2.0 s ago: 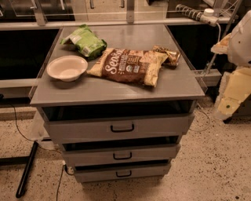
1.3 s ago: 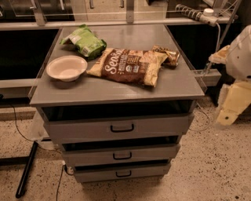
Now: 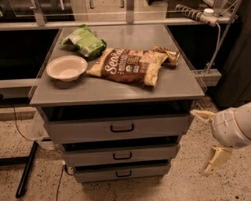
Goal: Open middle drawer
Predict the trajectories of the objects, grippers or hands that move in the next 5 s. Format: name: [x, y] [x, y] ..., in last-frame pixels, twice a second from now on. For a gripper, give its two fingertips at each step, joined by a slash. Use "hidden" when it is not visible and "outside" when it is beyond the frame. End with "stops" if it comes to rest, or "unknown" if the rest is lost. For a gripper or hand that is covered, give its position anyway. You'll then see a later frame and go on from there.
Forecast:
robot gripper: [191, 112]/[204, 174] [188, 115]/[200, 177] [178, 126]/[186, 184] [169, 135]/[173, 188] [165, 139]/[167, 188] [162, 141]/[162, 187] [159, 141]/[157, 185] [156, 139]/[155, 181] [155, 137]/[154, 177] [154, 135]/[153, 173] [153, 134]/[151, 170]

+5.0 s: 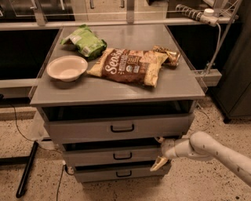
grey drawer with black handle: [122, 153] [122, 153] [122, 153] [122, 153] [122, 154] [122, 155] [122, 156] [122, 158] stops
robot gripper: [153, 134]/[151, 170] [152, 136]/[150, 172] [152, 137]/[150, 173] [152, 137]/[149, 169] [150, 140]/[148, 162] [148, 144]/[148, 159] [148, 148]/[148, 161] [149, 150]/[149, 164] [149, 149]/[148, 162] [149, 148]/[148, 162] [149, 151]/[149, 165]

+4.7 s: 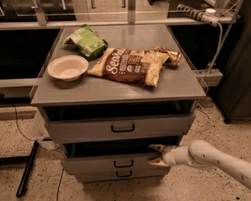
grey drawer with black handle: [122, 157] [121, 160] [121, 161] [121, 162] [122, 163] [122, 164] [122, 164] [122, 165] [122, 167] [122, 168] [122, 170]
robot gripper: [149, 146]/[149, 163] [149, 153]/[149, 166] [150, 156]/[150, 169] [151, 158]/[151, 171] [152, 160]/[152, 172] [153, 161]/[152, 175] [154, 157]/[153, 180] [155, 162]/[154, 177] [155, 166]/[155, 179] [156, 171]/[156, 182] [156, 174]/[157, 184]

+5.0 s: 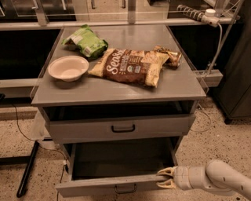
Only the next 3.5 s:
grey drawer with black handle: [122, 170] [122, 171] [122, 171] [122, 171] [122, 172] [122, 174] [122, 176] [122, 177]
robot gripper: [156, 174]/[157, 184] [158, 176]/[157, 186] [158, 177]/[158, 187] [158, 176]/[158, 188] [158, 174]/[158, 188] [160, 181]/[160, 193] [162, 185]/[161, 197] [163, 189]/[162, 199]

